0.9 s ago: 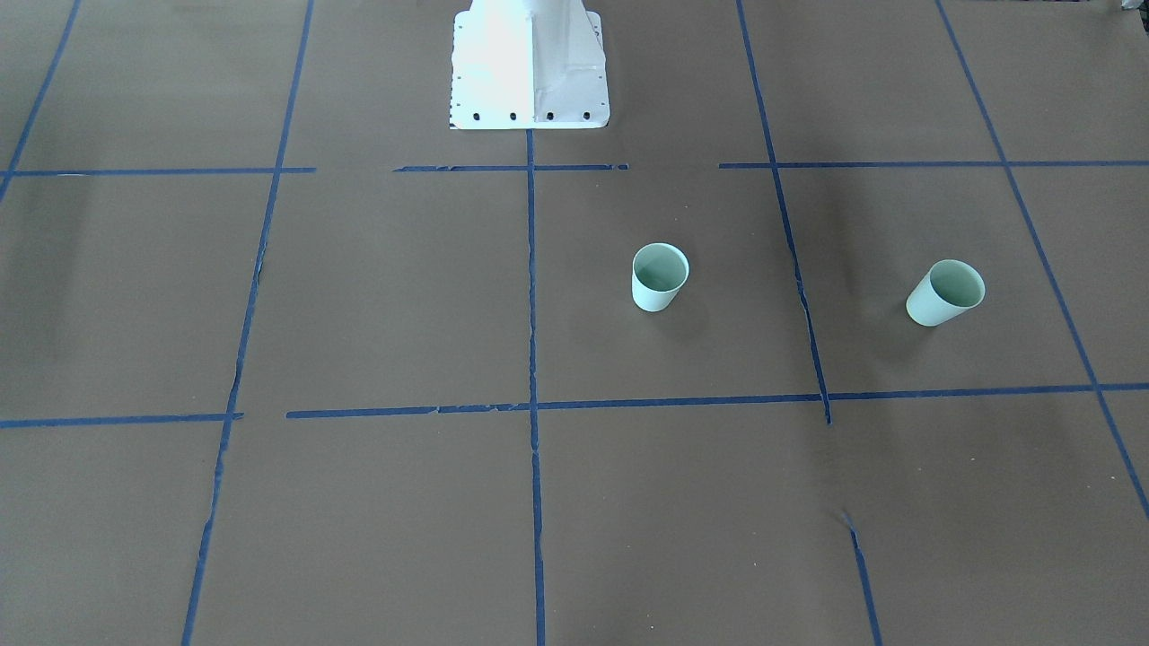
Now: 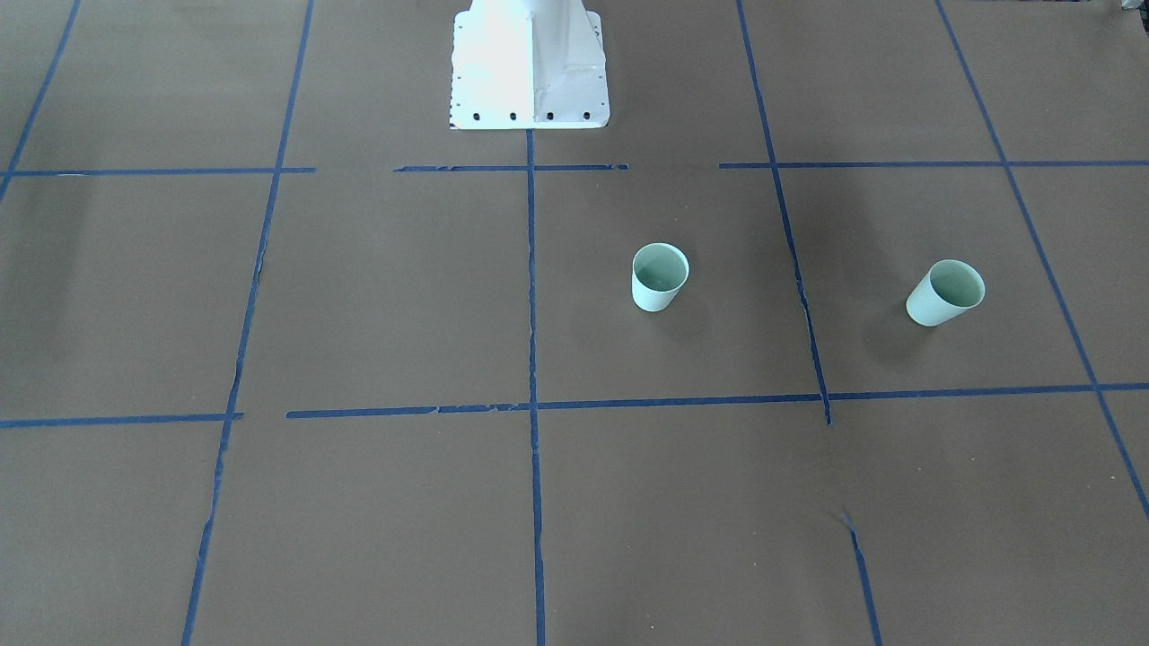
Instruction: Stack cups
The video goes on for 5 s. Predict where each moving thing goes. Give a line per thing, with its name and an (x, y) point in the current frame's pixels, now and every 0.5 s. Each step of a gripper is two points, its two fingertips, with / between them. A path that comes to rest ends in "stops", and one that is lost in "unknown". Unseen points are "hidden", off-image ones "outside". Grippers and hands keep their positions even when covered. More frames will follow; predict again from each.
mint green cup: (944, 293) (944, 293) (944, 293) (944, 293) (944, 293) (948, 286) (953, 277) (959, 268) (932, 246) (833, 226) (750, 216)
robot's left gripper: outside outside (1101, 270)/(1043, 268) (1036, 272)/(982, 273) (1015, 284)/(960, 285) (999, 287)/(946, 286) (978, 289)/(950, 289) (968, 275)/(966, 275) (1007, 234)/(1005, 235) (891, 218)/(889, 219) (742, 208)/(740, 208)

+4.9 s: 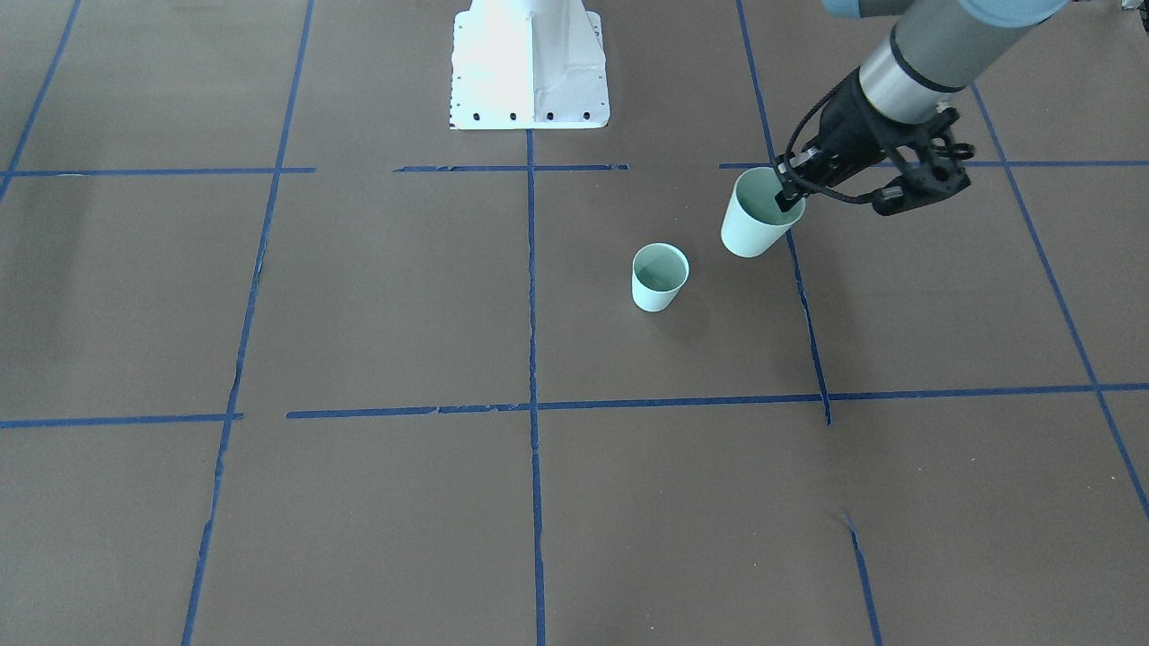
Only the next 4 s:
mint green cup: (761, 212) (721, 228) (681, 245) (671, 254) (665, 262) stops
robot's left gripper: (769, 206)/(767, 206) (708, 224)/(706, 225) (697, 240)/(695, 240) (702, 243)/(688, 246) (788, 253)/(728, 256) (988, 291)/(920, 282) outside/(1111, 289) outside outside

